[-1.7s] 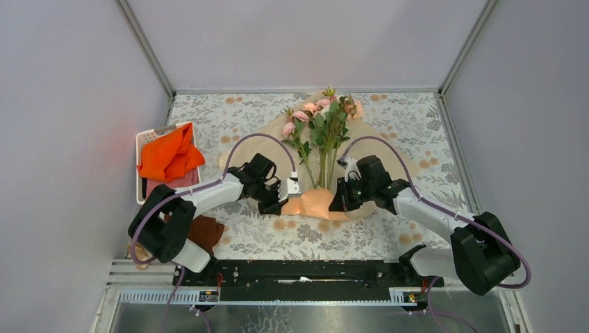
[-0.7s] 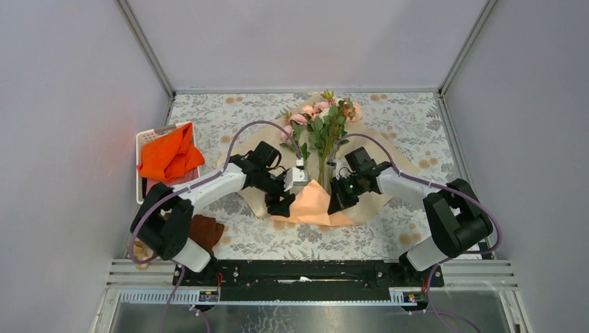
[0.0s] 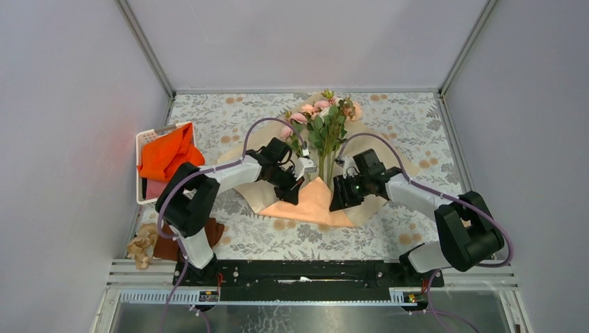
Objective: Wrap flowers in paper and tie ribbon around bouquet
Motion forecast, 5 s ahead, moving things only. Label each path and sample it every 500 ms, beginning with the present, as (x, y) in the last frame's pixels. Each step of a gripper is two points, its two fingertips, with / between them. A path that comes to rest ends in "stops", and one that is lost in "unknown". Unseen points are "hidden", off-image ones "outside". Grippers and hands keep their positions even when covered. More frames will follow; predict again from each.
robot's left gripper: (298, 203)/(298, 203) (294, 201)/(294, 201) (291, 196)/(295, 200) (295, 190)/(296, 193) (280, 210)/(280, 210) (253, 210)/(254, 210) (282, 205)/(282, 206) (284, 206)/(284, 206) (284, 206)/(284, 207) (273, 211)/(273, 211) (252, 206)/(252, 208)
robot's right gripper: (330, 209)/(336, 208) (335, 215)/(336, 214) (335, 215)/(335, 215) (334, 213)/(334, 213) (334, 212)/(334, 212) (334, 212)/(334, 212) (334, 212)/(334, 212) (336, 210)/(340, 210) (319, 209)/(319, 209) (334, 219)/(334, 219) (336, 219)/(336, 219)

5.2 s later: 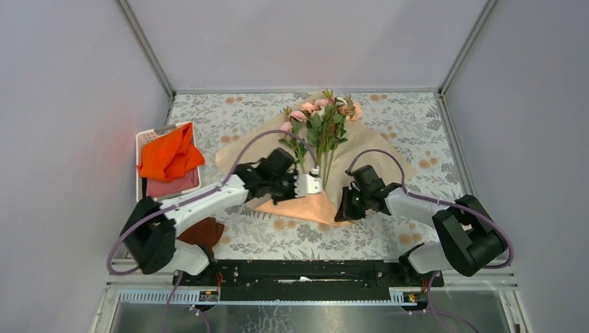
peach and beige wrapping paper: (315, 162) (315, 162) (315, 162) (315, 162) (316, 162) (304, 159) (290, 160) (286, 160) (285, 159) (283, 161) (277, 166)
bunch of pink flowers: (320, 132) (320, 132) (320, 132) (320, 132) (320, 132) (319, 128) (318, 127) (317, 127) (317, 127) (315, 128) (305, 132)
robot's left gripper: (292, 194)/(292, 199) (312, 202)/(314, 209) (314, 203)/(315, 209) (314, 203)/(315, 209) (314, 203)/(315, 209) (312, 198)/(314, 205) (308, 190)/(311, 195) (303, 185)/(307, 187) (284, 161)/(297, 162) (285, 138)/(296, 139) (276, 143)/(276, 143)
robot's right gripper: (336, 219)/(336, 219) (351, 211)/(351, 211) (380, 193)/(394, 209) (376, 183)/(384, 195) (376, 192)/(376, 192) (352, 165)/(352, 165) (320, 163)/(320, 163) (301, 174)/(301, 174) (301, 183)/(301, 183) (299, 183)/(299, 183) (300, 194)/(313, 189)

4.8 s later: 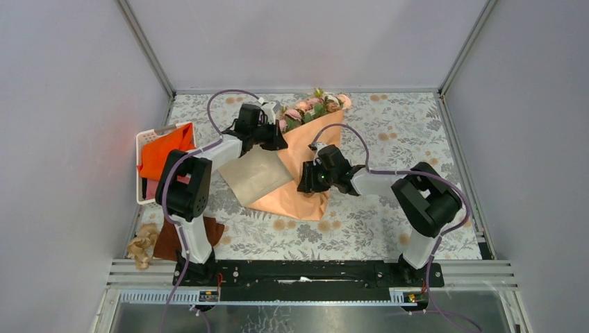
peach and beige wrapping paper: (281, 164) (271, 170) (271, 170) (271, 172) (271, 174) stops
bunch of pink flowers: (311, 130) (294, 135) (294, 135) (292, 137) stops
robot's left gripper: (285, 144)/(285, 144) (269, 157)/(269, 157) (269, 157)/(269, 157) (269, 158)/(269, 158) (267, 161)/(267, 161) (267, 162)/(267, 162) (267, 162)/(267, 162) (267, 162)/(267, 162) (252, 153)/(266, 155) (211, 167)/(234, 164) (205, 154)/(225, 159)
robot's right gripper: (298, 189)/(306, 188) (314, 202)/(324, 197) (300, 210)/(313, 203) (310, 213)/(310, 213) (315, 228)/(315, 228) (306, 247)/(312, 235) (308, 231)/(308, 231) (291, 193)/(291, 193) (281, 183)/(281, 183) (282, 183)/(282, 183) (286, 183)/(286, 183)

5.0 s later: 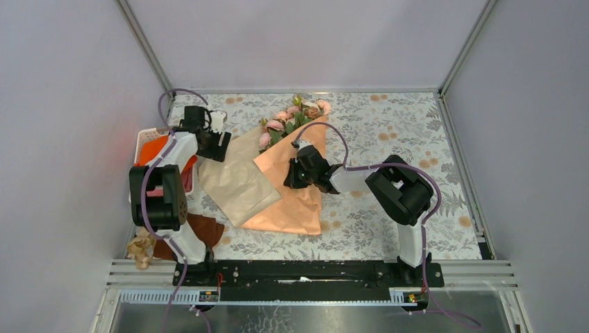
peach and beige wrapping paper: (271, 178) (271, 178) (280, 176) (289, 174) (298, 171) (300, 173) (301, 174) (303, 176) (303, 174) (301, 171) (299, 168)
bunch of pink flowers: (294, 140) (294, 140) (297, 140) (299, 139) (302, 139) stops
robot's left gripper: (203, 153)/(223, 159) (202, 157)/(219, 169) (217, 177)/(217, 177) (252, 153)/(252, 153) (304, 146)/(304, 146) (304, 151)/(304, 151) (305, 151)/(305, 151) (305, 151)/(305, 151) (305, 147)/(309, 148) (327, 177)/(327, 196) (325, 211)/(318, 230)
robot's right gripper: (286, 183)/(286, 183) (286, 183)/(286, 183) (286, 183)/(286, 183) (286, 183)/(286, 183) (292, 185)/(292, 185) (302, 190)/(302, 190) (314, 186)/(327, 188) (303, 181)/(312, 185) (306, 180)/(306, 180) stops

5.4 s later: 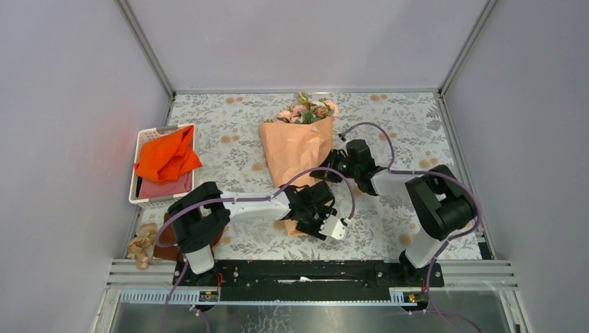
peach and beige wrapping paper: (299, 168) (304, 166) (311, 166) (310, 166) (309, 166) (308, 166) (308, 166) (308, 166) (308, 167) (312, 171) (314, 173)
bunch of pink flowers: (306, 138) (308, 137) (316, 136) (315, 136) (315, 136) (315, 136) (315, 136) (315, 136) (315, 137) (318, 140) (319, 142)
robot's left gripper: (318, 219)/(312, 232) (317, 220)/(311, 233) (318, 221)/(312, 234) (323, 219)/(319, 230) (310, 218)/(309, 222) (304, 240)/(302, 245) (323, 216)/(323, 217) (322, 219)/(322, 221) (322, 219)/(321, 221) (286, 171)/(290, 195) (146, 215)/(152, 218)
robot's right gripper: (311, 174)/(311, 174) (328, 174)/(328, 174) (334, 183)/(334, 183) (332, 180)/(332, 180) (332, 179)/(332, 179) (332, 179)/(332, 179) (332, 179)/(332, 179) (323, 171)/(339, 175) (317, 164)/(323, 167) (324, 174)/(324, 174) (327, 175)/(327, 175)

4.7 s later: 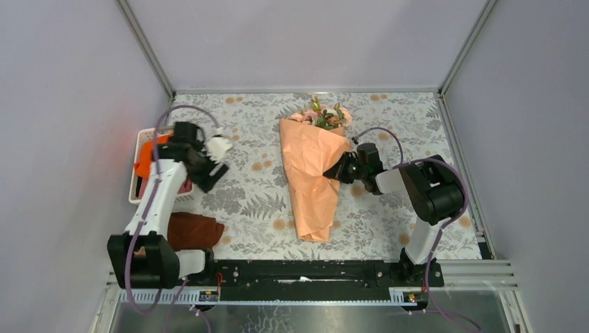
peach and beige wrapping paper: (314, 172) (315, 174) (315, 174) (315, 174) (315, 174) (334, 169) (352, 165) (355, 162) stops
bunch of pink flowers: (319, 141) (319, 143) (319, 143) (319, 143) (319, 143) (342, 139) (361, 137) (364, 135) (367, 133) stops
tan ribbon: hidden (142, 246) (142, 246) (142, 246) (147, 192) (233, 150) (323, 197) (315, 190) (305, 182) stops
robot's left gripper: (198, 171)/(214, 187) (121, 245)/(131, 245) (120, 240)/(140, 241) (142, 237)/(142, 237) (138, 172)/(138, 172) (291, 93)/(291, 93) (326, 136)/(326, 136) (287, 142)/(287, 142) (313, 118)/(313, 118) (284, 135)/(300, 154) (293, 195)/(299, 209)
robot's right gripper: (326, 174)/(326, 174) (328, 175)/(328, 175) (328, 175)/(328, 175) (329, 175)/(329, 175) (330, 176)/(330, 176) (347, 172)/(347, 172) (363, 169)/(363, 169) (367, 159)/(367, 159) (370, 160)/(370, 160) stops

